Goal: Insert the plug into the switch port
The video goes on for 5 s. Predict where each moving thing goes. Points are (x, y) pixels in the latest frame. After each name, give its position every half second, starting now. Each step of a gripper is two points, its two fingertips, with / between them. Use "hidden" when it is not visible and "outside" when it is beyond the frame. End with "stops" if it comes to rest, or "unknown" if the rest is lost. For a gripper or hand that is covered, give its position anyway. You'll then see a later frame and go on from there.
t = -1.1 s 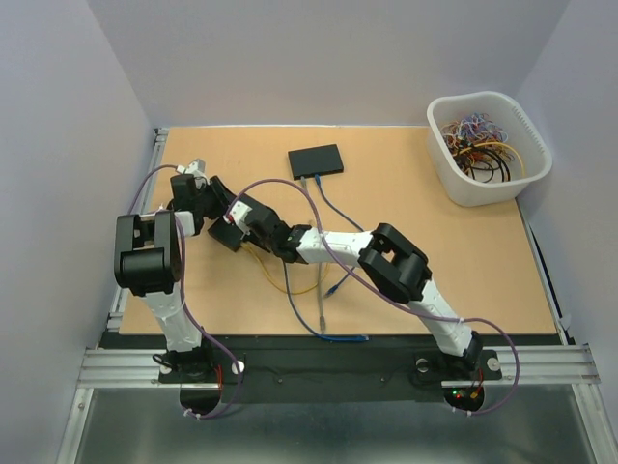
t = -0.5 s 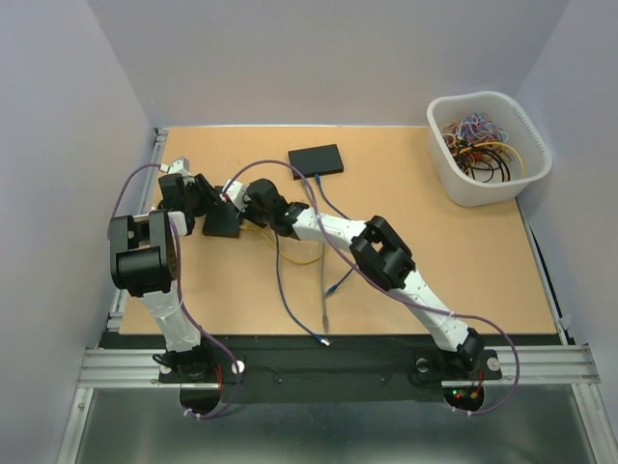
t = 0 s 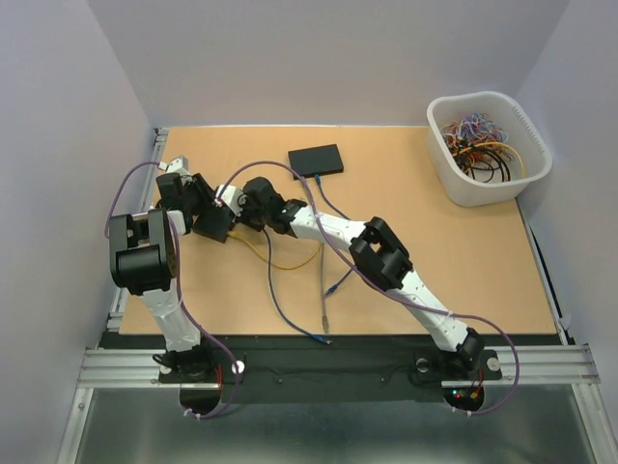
black network switch: (217, 216) (223, 225) (232, 236) stops
blue ethernet cable: (274, 298) (262, 305) (248, 315) stops
yellow ethernet cable: (280, 252) (273, 269) (268, 287) stops
robot's left gripper: (211, 200)/(221, 195) (224, 201)/(233, 197) (234, 208)/(243, 203) (206, 183)/(219, 175) (189, 175)/(207, 168) (183, 200)/(204, 194) (188, 201)/(209, 196) (189, 202)/(212, 197) (198, 206)/(220, 201) stops
robot's right gripper: (241, 224)/(241, 221) (232, 256)/(237, 236) (251, 272)/(262, 244) (256, 249)/(276, 222) (247, 211)/(258, 196) (271, 225)/(279, 215) (283, 216)/(293, 208) (290, 218)/(298, 211) (303, 218)/(308, 212) (313, 218)/(316, 212) (407, 233)/(418, 231)

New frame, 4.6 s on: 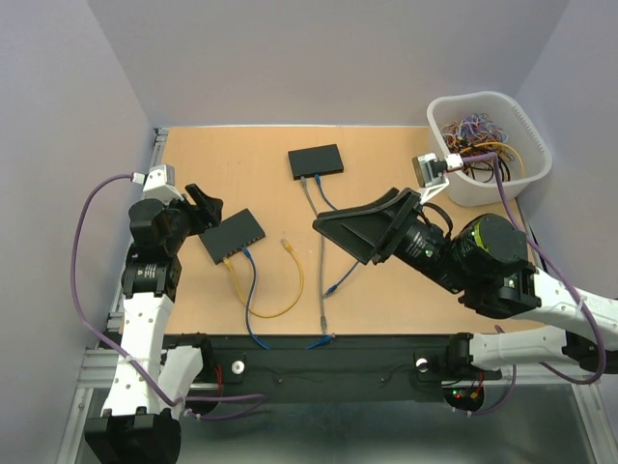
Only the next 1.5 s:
robot's right gripper: (313, 218)/(317, 213) (418, 232)/(427, 231) (408, 250)/(426, 248) (394, 257)/(416, 254)

